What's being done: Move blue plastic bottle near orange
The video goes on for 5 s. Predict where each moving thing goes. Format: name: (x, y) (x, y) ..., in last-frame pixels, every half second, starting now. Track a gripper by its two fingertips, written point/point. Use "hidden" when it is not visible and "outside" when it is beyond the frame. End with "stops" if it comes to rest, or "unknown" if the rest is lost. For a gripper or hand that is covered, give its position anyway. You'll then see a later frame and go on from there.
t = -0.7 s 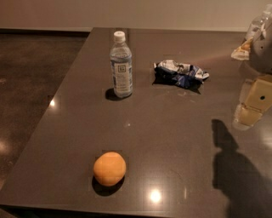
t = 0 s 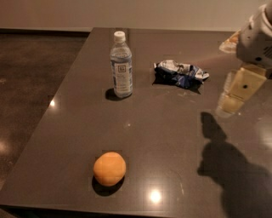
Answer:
clear plastic bottle with blue label: (122, 67) (122, 67) (122, 67) (122, 67) (122, 67) (122, 67) (121, 66) (119, 66) (121, 69) (125, 76) (133, 89)
robot gripper: (221, 114)/(221, 48) (195, 103)/(198, 43) (164, 95)/(170, 41) (140, 90)/(149, 39) (123, 84)/(133, 39) (112, 79)/(123, 42) (111, 70)/(115, 51) (111, 67)/(112, 50) (113, 69)/(113, 52) (119, 76)/(118, 56) (128, 90)/(125, 68)

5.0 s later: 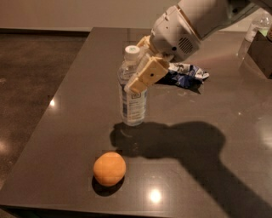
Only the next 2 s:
clear plastic bottle with blue label: (133, 89) (135, 99) (136, 106) (136, 112) (136, 115)
robot gripper: (128, 90)/(125, 68) (132, 100)/(127, 77) (134, 109)/(127, 84) (135, 115)/(126, 88) (135, 117)/(125, 91)

